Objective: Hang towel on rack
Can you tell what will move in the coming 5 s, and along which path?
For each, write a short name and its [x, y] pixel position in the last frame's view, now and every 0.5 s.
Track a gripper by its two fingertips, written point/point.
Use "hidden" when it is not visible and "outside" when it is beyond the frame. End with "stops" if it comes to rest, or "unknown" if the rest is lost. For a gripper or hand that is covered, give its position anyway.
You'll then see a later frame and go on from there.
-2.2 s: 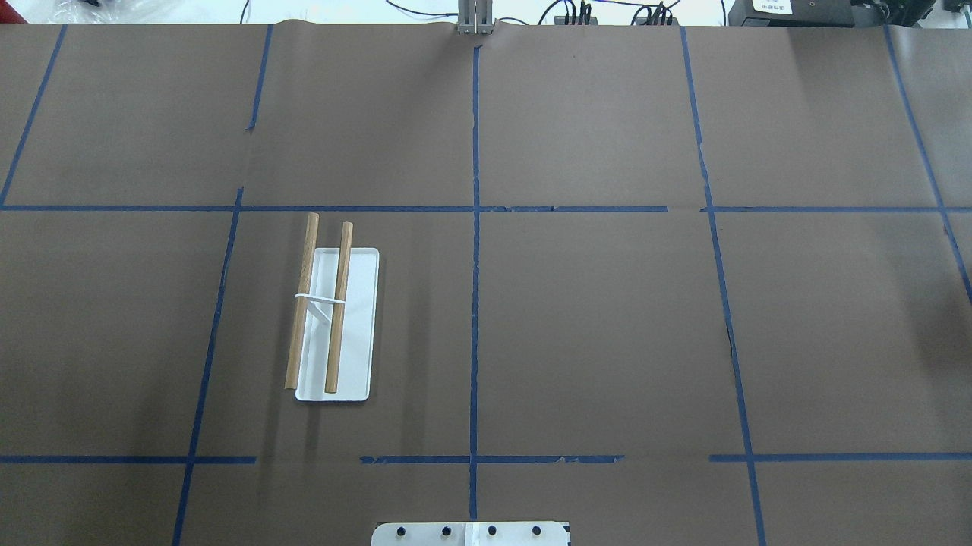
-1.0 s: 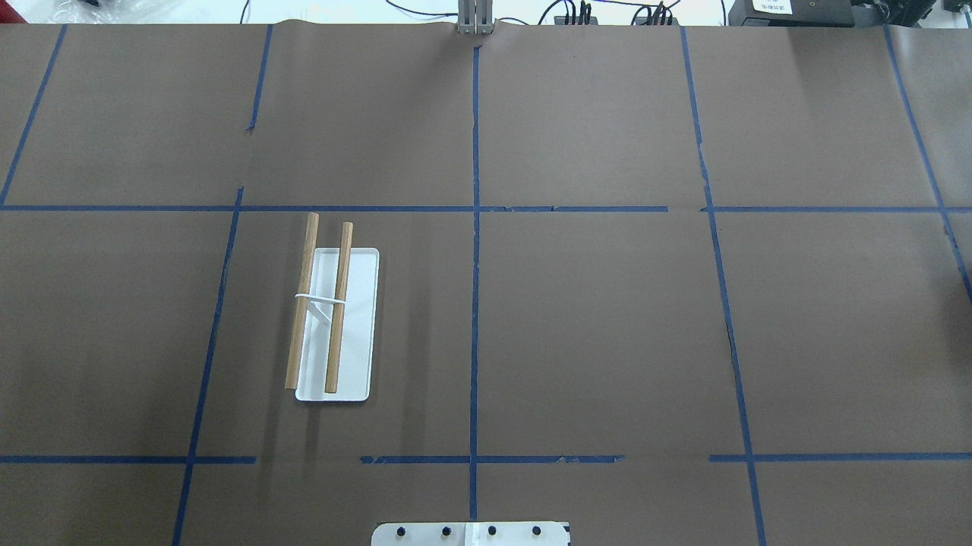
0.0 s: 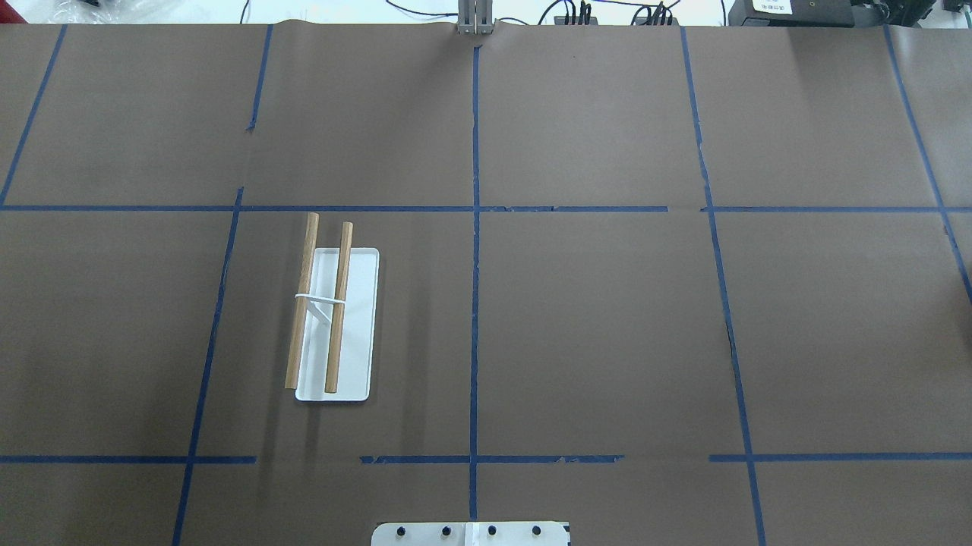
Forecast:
purple towel: hidden hidden hidden [922, 112] [805, 63] [646, 97] [514, 132] [474, 159] [466, 167] [462, 173] [463, 175]
robot's left gripper: outside outside outside outside outside [23, 65]/[76, 68] [157, 97]/[196, 80] [293, 108]/[328, 64] [389, 117]/[426, 67] [407, 119]/[442, 73] [419, 123]/[452, 82]
robot's right gripper: outside outside outside outside [780, 29]/[785, 27] [615, 68]/[620, 66] [513, 127]/[518, 125] [479, 151]/[484, 149] [468, 168]/[473, 166] stops

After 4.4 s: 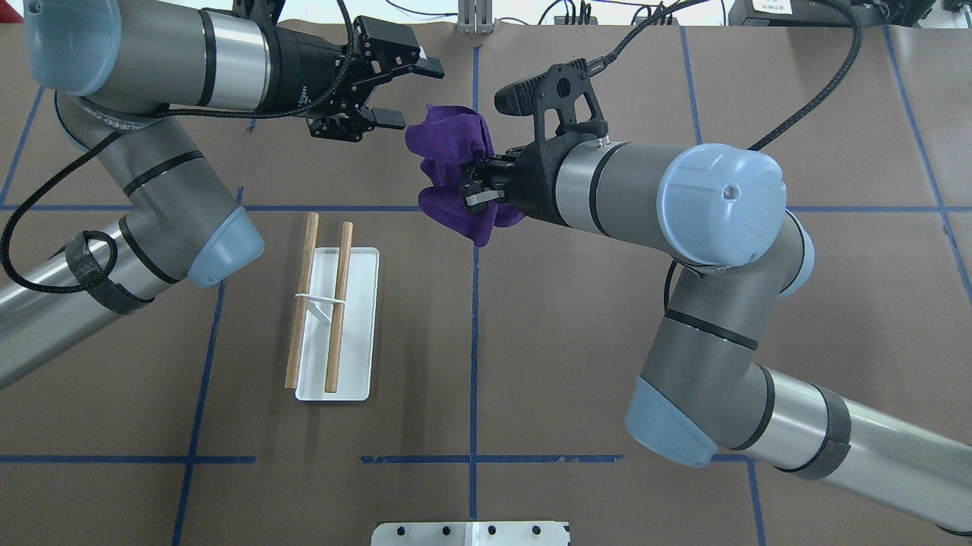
purple towel: [462, 173] [463, 174] [463, 176] [463, 176] [463, 176] [463, 176] [465, 177] [455, 175] [446, 172] [439, 183] [424, 172]
robot's left gripper: [404, 119]/[441, 72] [418, 121]/[451, 80] [424, 124]/[453, 90] [422, 126]/[451, 92] [423, 126]/[452, 93] [431, 128]/[455, 101] [442, 119]/[447, 113] [444, 116]/[444, 116] [443, 118]/[444, 117] [442, 123]/[443, 122] [412, 105]/[413, 104]
robot's right gripper: [465, 169]/[470, 167] [464, 169]/[469, 167] [463, 169]/[468, 167] [463, 169]/[468, 167] [464, 169]/[469, 167] [464, 169]/[469, 167] [465, 169]/[470, 167] [467, 170]/[474, 167] [466, 192]/[523, 164] [531, 186]/[591, 156] [666, 134]/[730, 111]

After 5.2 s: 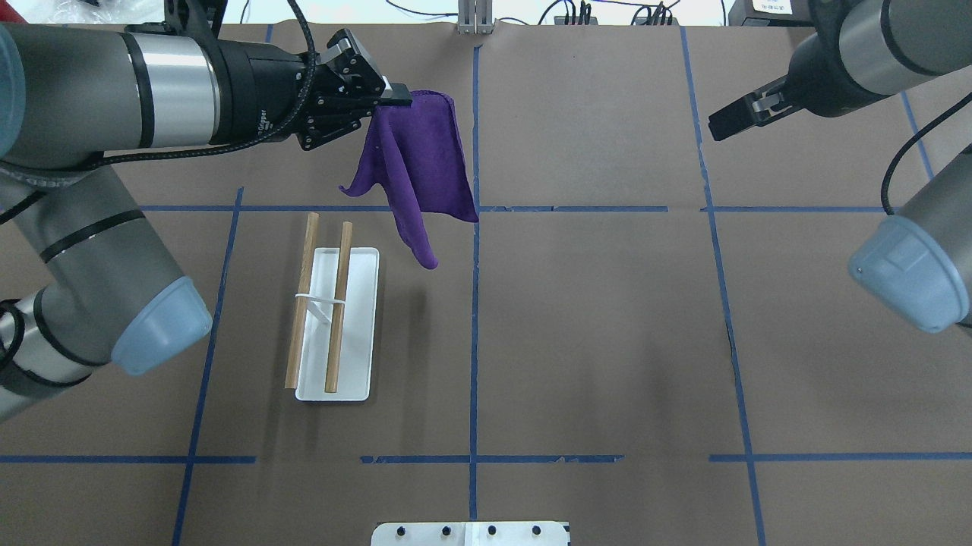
purple towel: [416, 164] [414, 230] [384, 255] [338, 273] [314, 289] [306, 292] [308, 292] [329, 300] stops
robot's left gripper: [408, 99]/[409, 98] [405, 160]/[406, 159] [365, 189]/[367, 188] [280, 210]/[281, 210] [223, 223]/[224, 222] [192, 227]/[194, 227] [182, 236]/[186, 234] [170, 244]/[220, 228] [139, 218]/[213, 213] [77, 166]/[156, 179] outside/[63, 156]
robot's right gripper: [717, 129]/[783, 101] [810, 127]/[880, 98] [872, 142]/[943, 114] [883, 141]/[953, 115] [884, 138]/[954, 112] [885, 136]/[954, 110] [886, 137]/[955, 111] [897, 150]/[967, 126] [969, 182]/outside outside outside

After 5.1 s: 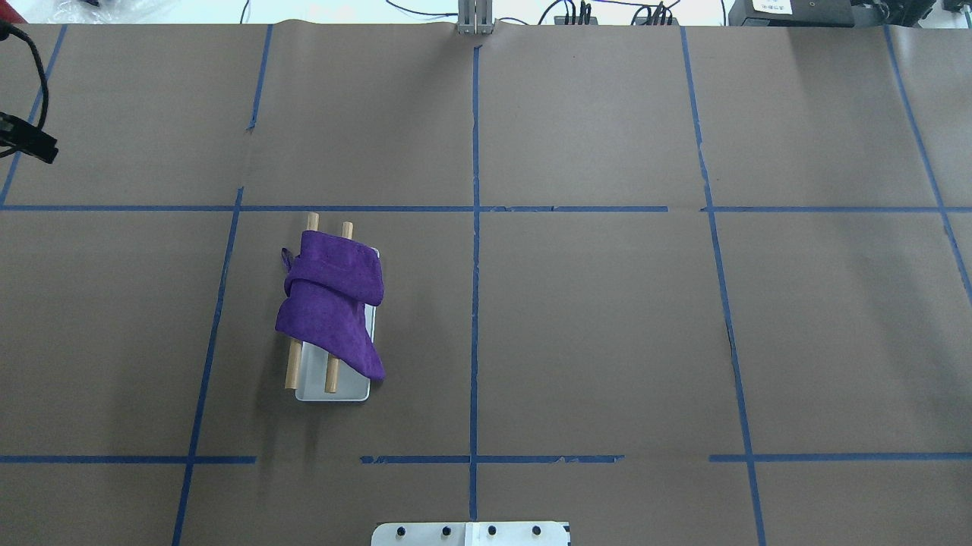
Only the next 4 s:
robot's left gripper: outside/[48, 157] outside outside outside outside stops

